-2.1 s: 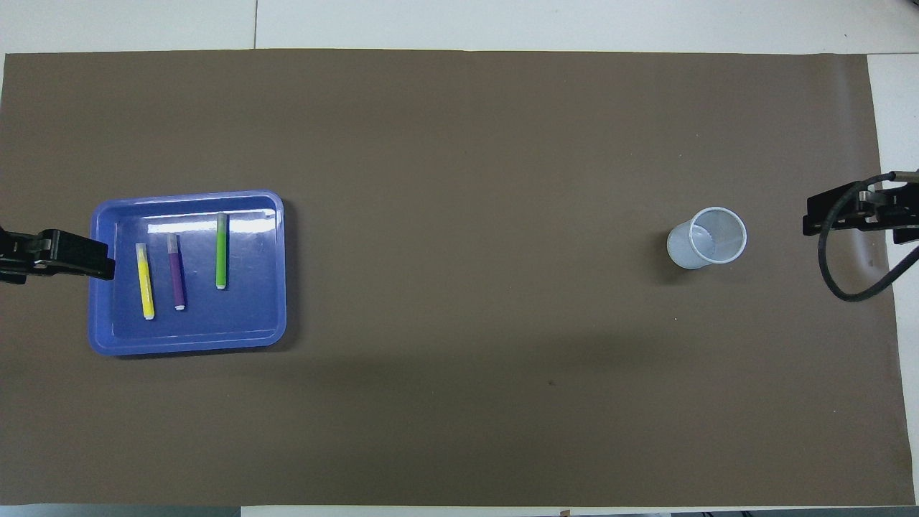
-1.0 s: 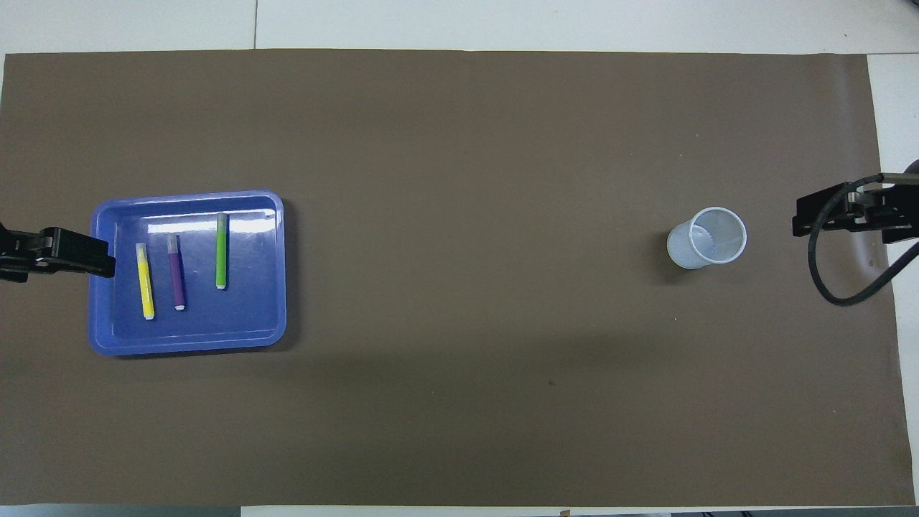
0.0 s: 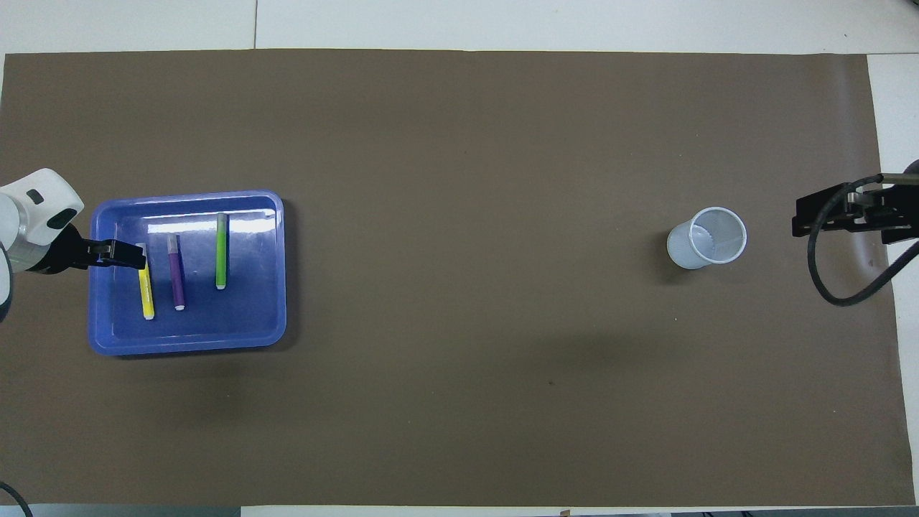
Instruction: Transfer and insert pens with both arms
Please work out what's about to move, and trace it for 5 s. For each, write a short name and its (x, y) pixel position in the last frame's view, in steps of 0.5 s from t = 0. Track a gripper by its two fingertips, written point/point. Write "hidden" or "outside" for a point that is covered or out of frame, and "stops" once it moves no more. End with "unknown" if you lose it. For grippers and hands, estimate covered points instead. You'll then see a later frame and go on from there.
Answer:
yellow pen: (145, 281) (145, 281) (145, 281) (145, 281) (145, 281) (142, 281) (133, 279) (113, 272) (155, 271) (235, 251) (314, 235)
robot's left gripper: (139, 261)/(85, 262) (145, 267)/(104, 268) (151, 272)/(114, 273) (149, 273)/(118, 274) (150, 273)/(126, 274) (145, 272)/(136, 272) (142, 271)/(133, 271) (115, 261)/(105, 263) (149, 254)/(140, 262) (237, 246)/(232, 259) (315, 226)/(315, 240)
robot's right gripper: (885, 233)/(800, 227) (885, 233)/(800, 227) (885, 233)/(800, 227) (885, 233)/(800, 227) (885, 233)/(800, 227) (883, 233)/(799, 227) (883, 233)/(798, 227) (883, 233)/(798, 227) (834, 226)/(755, 222) (683, 215)/(616, 196) (525, 222)/(460, 187)

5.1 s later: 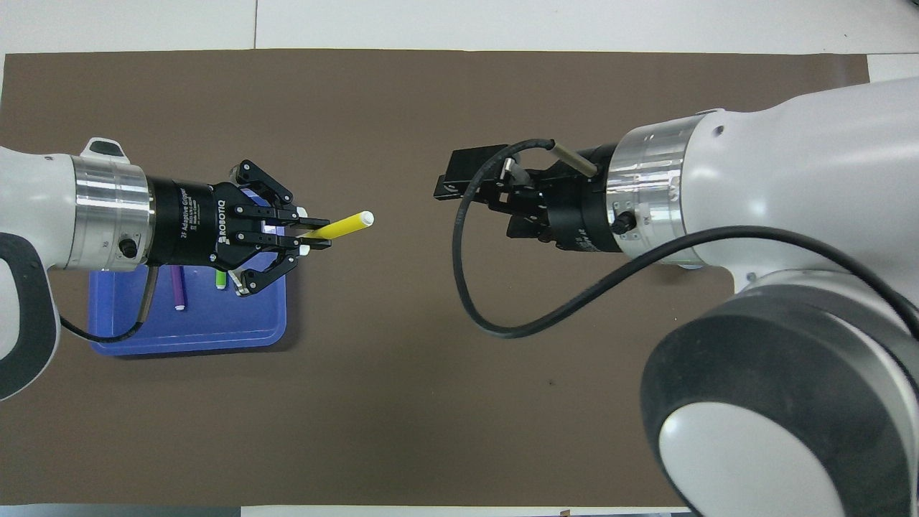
yellow pen: (326, 233) (358, 235) (364, 239) (360, 241) (361, 241) (362, 241) (368, 235) (452, 210) (581, 202) (679, 209) (731, 217)
robot's left gripper: (322, 226)/(323, 240) (347, 235)/(349, 249) (348, 239)/(351, 254) (346, 242)/(349, 256) (346, 241)/(349, 255) (347, 241)/(350, 255) (338, 222)/(349, 273) (302, 200)/(320, 276) (259, 219)/(261, 294) (213, 240)/(196, 305) (181, 265)/(140, 306)
robot's right gripper: (511, 225)/(445, 190) (435, 260)/(362, 233) (428, 240)/(357, 221) (415, 240)/(342, 223) (403, 238)/(349, 227) (378, 231)/(363, 229) (386, 226)/(372, 223) (465, 193)/(452, 190) (605, 181)/(592, 181) (720, 193)/(708, 196) (753, 200)/(742, 204)

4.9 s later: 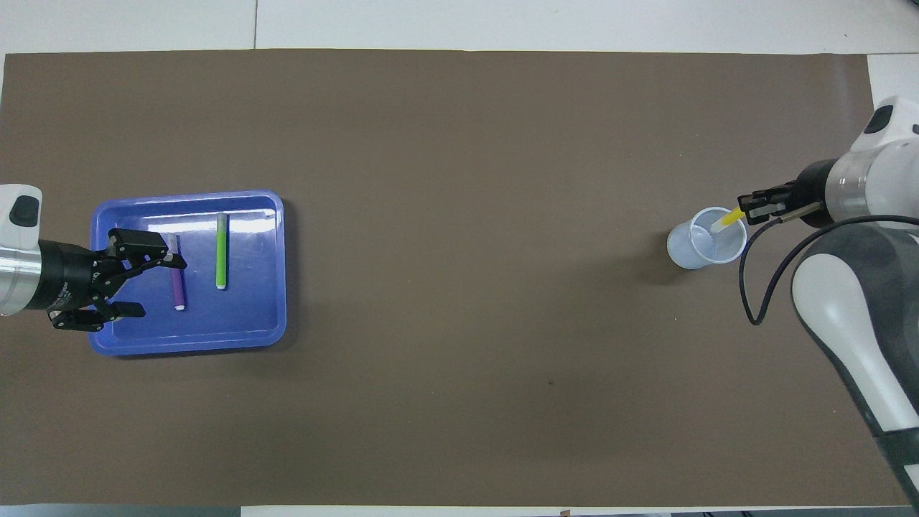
yellow pen: (734, 215) (722, 233) (718, 243) (717, 248) (724, 248) stops
purple pen: (177, 273) (177, 273) (177, 273) (177, 273) (177, 273) (179, 273) (178, 273) (164, 269) (156, 252) (200, 221) (265, 225)
robot's left gripper: (179, 261)/(141, 307) (193, 267)/(143, 287) (191, 261)/(141, 267) (197, 258)/(154, 263) (197, 259)/(163, 263) (187, 258)/(173, 260) (184, 258)/(175, 259) (168, 255)/(159, 257) (157, 235)/(148, 239) (200, 207)/(195, 217) (260, 200)/(258, 214)
robot's right gripper: (754, 198)/(743, 202) (740, 213)/(729, 217) (748, 225)/(738, 228) (748, 228)/(734, 233) (786, 204)/(732, 216) (841, 188)/(773, 196) (858, 196)/(782, 202) (849, 214)/(771, 216) (847, 224)/(767, 225) (835, 229)/(758, 228) (798, 232)/(723, 234)

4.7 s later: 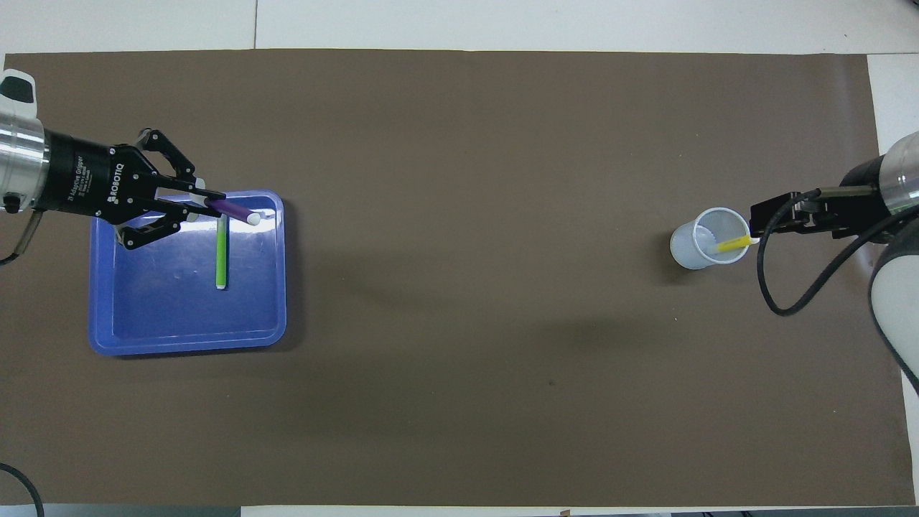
purple pen: (224, 207) (301, 241) (400, 254) (436, 258) (437, 258) (437, 258) (437, 258) (437, 258) (439, 258) (474, 247) (593, 234)
robot's left gripper: (221, 196)/(218, 209) (297, 223)/(295, 237) (401, 248)/(402, 262) (428, 255)/(431, 268) (427, 253)/(430, 266) (427, 254)/(430, 267) (427, 254)/(430, 267) (427, 254)/(430, 267) (429, 255)/(432, 268) (411, 226)/(426, 290) (335, 204)/(353, 275)
robot's right gripper: (833, 229)/(756, 228) (733, 240)/(665, 239) (591, 239)/(524, 226) (513, 261)/(441, 254) (495, 256)/(423, 250) (496, 245)/(428, 239) (489, 247)/(426, 242) (477, 247)/(439, 244) (459, 245)/(445, 245) (482, 236)/(468, 236) (608, 208)/(595, 210)

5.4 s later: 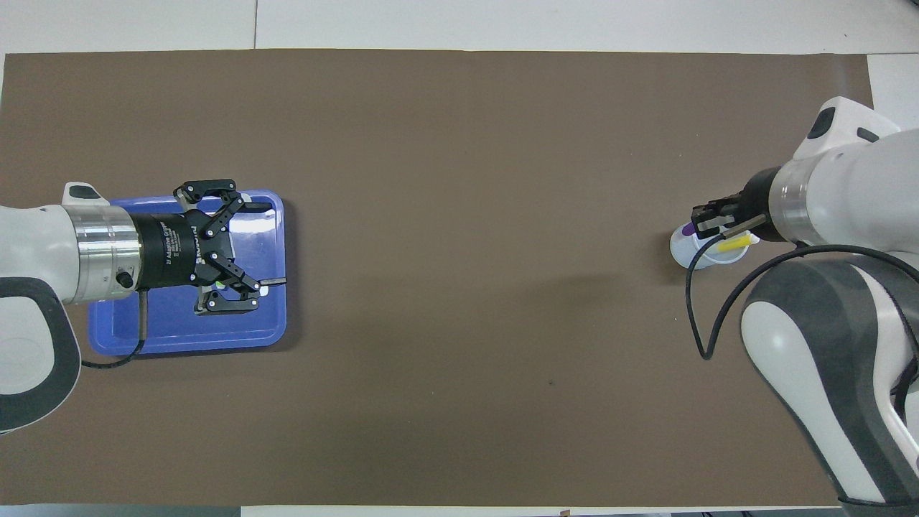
purple pen: (708, 223) (742, 231) (726, 235) (711, 237) stops
green pen: (221, 251) (221, 251) (221, 251) (221, 251) (221, 251) (221, 251) (221, 251) (221, 251) (218, 251) (206, 246) (184, 237)
robot's left gripper: (268, 209)/(282, 277) (221, 198)/(231, 267) (190, 212)/(176, 274) (198, 248)/(154, 282) (211, 259)/(161, 270) (240, 258)/(193, 263) (235, 261)/(198, 263) (233, 260)/(204, 262) (223, 260)/(214, 261) (216, 256)/(207, 256) (190, 246)/(180, 247)
robot's right gripper: (709, 208)/(697, 213) (757, 216)/(745, 222) (736, 220)/(724, 225) (720, 223)/(709, 227) (744, 208)/(699, 226) (786, 188)/(724, 206) (831, 191)/(759, 198) (839, 207)/(763, 210) (829, 214)/(752, 214) stops

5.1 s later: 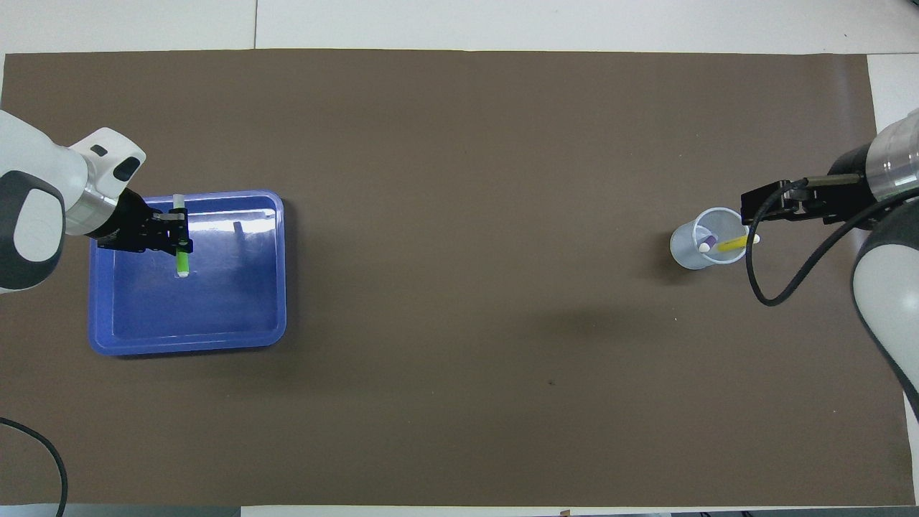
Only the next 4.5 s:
green pen: (181, 236) (198, 233) (228, 216) (320, 242) (399, 265) (392, 263) (391, 263) (392, 263) (420, 254) (522, 230)
robot's left gripper: (188, 245)/(178, 248) (206, 229)/(199, 239) (246, 209)/(244, 223) (345, 211)/(346, 225) (408, 255)/(410, 269) (401, 251)/(404, 266) (400, 250)/(403, 264) (402, 250)/(405, 265) (393, 234)/(402, 273) (363, 208)/(382, 283)
robot's right gripper: (824, 214)/(747, 216) (760, 215)/(691, 210) (634, 208)/(572, 186) (497, 236)/(430, 210) (434, 253)/(360, 235) (452, 251)/(378, 238) (442, 256)/(388, 248) (415, 255)/(400, 253) (429, 247)/(413, 247) (525, 216)/(512, 218)

